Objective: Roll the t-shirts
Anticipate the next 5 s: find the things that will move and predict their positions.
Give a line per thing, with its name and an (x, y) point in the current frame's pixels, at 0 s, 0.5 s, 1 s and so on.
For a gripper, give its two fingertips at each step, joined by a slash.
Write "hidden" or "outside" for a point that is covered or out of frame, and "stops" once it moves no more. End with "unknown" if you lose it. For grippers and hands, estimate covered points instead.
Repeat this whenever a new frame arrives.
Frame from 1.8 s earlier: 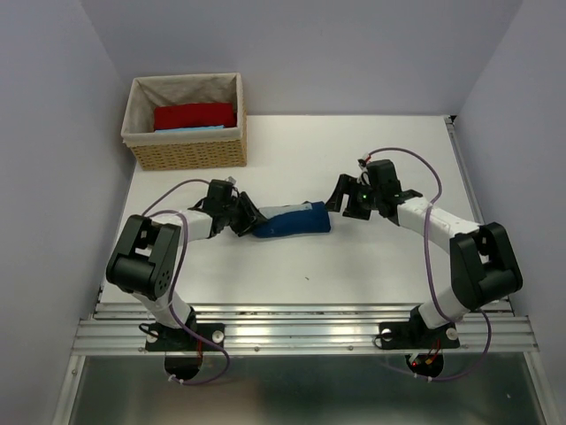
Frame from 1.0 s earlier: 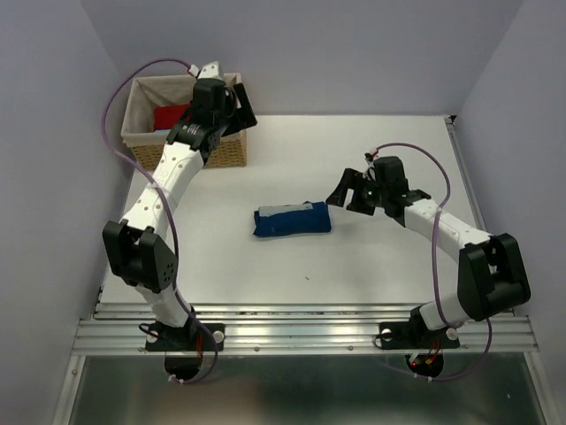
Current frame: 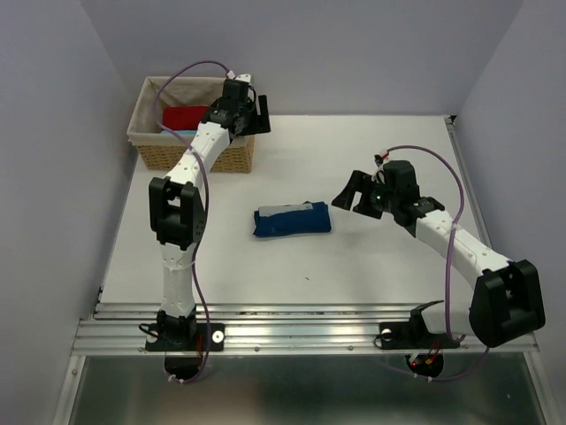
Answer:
lined wicker basket: (192, 125) (228, 135) (240, 139) (245, 141) stops
rolled red t-shirt: (202, 120) (234, 132) (247, 135) (252, 136) stops
rolled light blue t-shirt: (196, 135) (231, 148) (242, 151) (247, 152) stops
robot's left gripper: (248, 131)/(271, 128) (287, 141)/(309, 138) (293, 132)/(317, 130) (237, 182)/(261, 172) (241, 223)/(260, 207) (249, 230)/(266, 217) (263, 229)/(274, 220) (269, 224)/(269, 224) (269, 223)/(269, 223) (266, 224)/(266, 224) (262, 223)/(262, 223)
robot's right gripper: (332, 202)/(351, 208) (332, 203)/(351, 209) (326, 214)/(345, 221) (323, 217)/(340, 224) (323, 215)/(341, 222) (324, 215)/(342, 222) (323, 216)/(340, 223) (320, 216)/(337, 224) (316, 213)/(330, 222) (315, 211)/(331, 222) (318, 211)/(334, 224)

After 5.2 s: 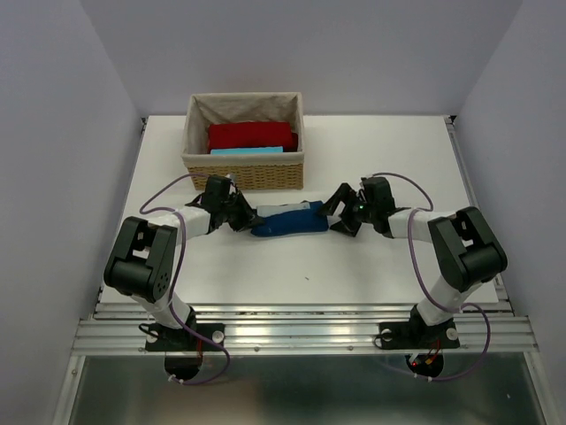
rolled navy t-shirt: (290, 219) (288, 218) (287, 216) (287, 216) (288, 216) (274, 188) (259, 160) (245, 132) (247, 142) (248, 146) (248, 147)
robot's left gripper: (262, 222)/(262, 222) (261, 222)/(261, 222) (260, 221)/(260, 221) (260, 220)/(260, 220) (260, 215)/(260, 214) (258, 191)/(258, 191) (233, 127)/(233, 127) (216, 128)/(216, 128) (220, 145)/(220, 144) (221, 150)/(221, 150) (220, 152)/(220, 152)
robot's right gripper: (316, 212)/(330, 226) (312, 212)/(323, 225) (308, 202)/(323, 215) (309, 211)/(313, 213) (314, 211)/(317, 213) (316, 192)/(319, 194) (298, 130)/(301, 131) (273, 133)/(277, 134) (275, 142)/(278, 143) stops

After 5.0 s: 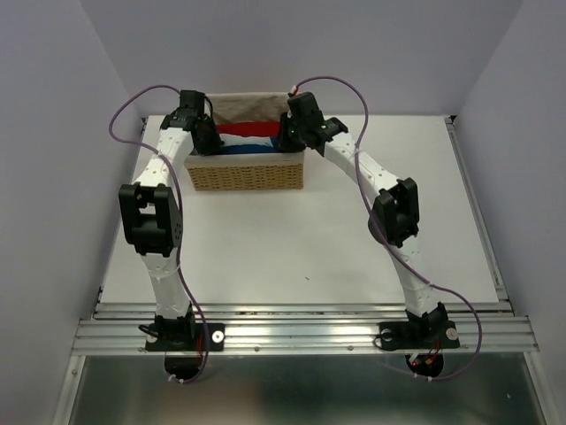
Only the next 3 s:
robot's left gripper: (220, 152)/(220, 152) (218, 153)/(218, 153) (218, 154)/(220, 153) (207, 153)/(221, 150) (203, 134)/(220, 129) (208, 129)/(224, 124) (193, 154)/(220, 151)
robot's right gripper: (277, 146)/(280, 146) (276, 148)/(279, 148) (274, 148)/(282, 148) (270, 148)/(285, 148) (267, 129)/(291, 130) (285, 139)/(314, 140) (345, 168)/(376, 175)

